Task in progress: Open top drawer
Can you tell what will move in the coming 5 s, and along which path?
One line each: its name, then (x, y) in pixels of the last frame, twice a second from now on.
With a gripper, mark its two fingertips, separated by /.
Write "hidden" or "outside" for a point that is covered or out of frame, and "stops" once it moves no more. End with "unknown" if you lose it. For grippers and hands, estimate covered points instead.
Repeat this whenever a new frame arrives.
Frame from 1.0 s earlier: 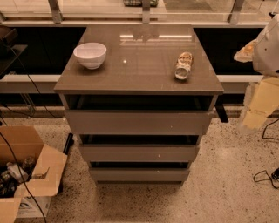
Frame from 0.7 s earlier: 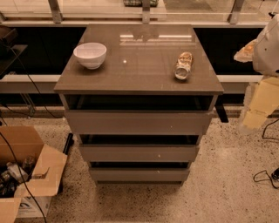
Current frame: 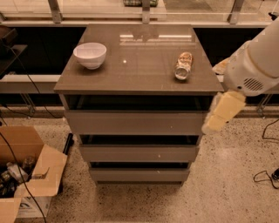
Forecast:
robot gripper: (208, 132)/(204, 129) (193, 136)/(189, 133) (184, 140)/(180, 137) (176, 136)/(172, 133) (171, 134)/(168, 131) (170, 136)/(167, 133) (168, 140)/(165, 138) (165, 139)/(162, 136) (167, 134)/(165, 131) (170, 131)/(168, 128) (169, 135)/(167, 132)

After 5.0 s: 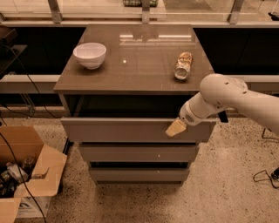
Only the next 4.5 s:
gray top drawer: (138, 121) (138, 122) (138, 123) (138, 125) (138, 128) (138, 131) (138, 132) (138, 133) (138, 135) (138, 139)
robot gripper: (169, 135)/(167, 132) (165, 141)/(162, 139) (171, 148)/(168, 145) (177, 154)/(174, 150) (177, 155)/(174, 152) (177, 157)/(174, 154) (180, 162)/(177, 159) (184, 170)/(180, 167) (187, 180)/(182, 177) (185, 174)/(182, 171)

